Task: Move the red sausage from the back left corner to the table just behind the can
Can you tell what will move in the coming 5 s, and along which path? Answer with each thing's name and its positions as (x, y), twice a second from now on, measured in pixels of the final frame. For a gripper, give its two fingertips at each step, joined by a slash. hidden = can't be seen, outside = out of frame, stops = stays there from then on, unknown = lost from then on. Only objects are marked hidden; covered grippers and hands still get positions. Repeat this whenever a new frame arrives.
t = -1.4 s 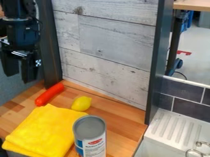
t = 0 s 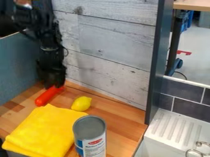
red sausage: (50, 94) (50, 94) (50, 94) (49, 95) (46, 93) (49, 76) (71, 72) (92, 93) (101, 108) (104, 121) (106, 129)
black robot gripper: (46, 88)/(59, 87) (42, 87)/(57, 92) (34, 92)/(50, 97) (37, 96)/(51, 101) (35, 96)/(47, 101) (38, 79)/(50, 84) (61, 76)/(71, 81) (80, 97)/(91, 102) (89, 111)/(100, 117) (93, 124)/(104, 129) (94, 131)/(107, 137)

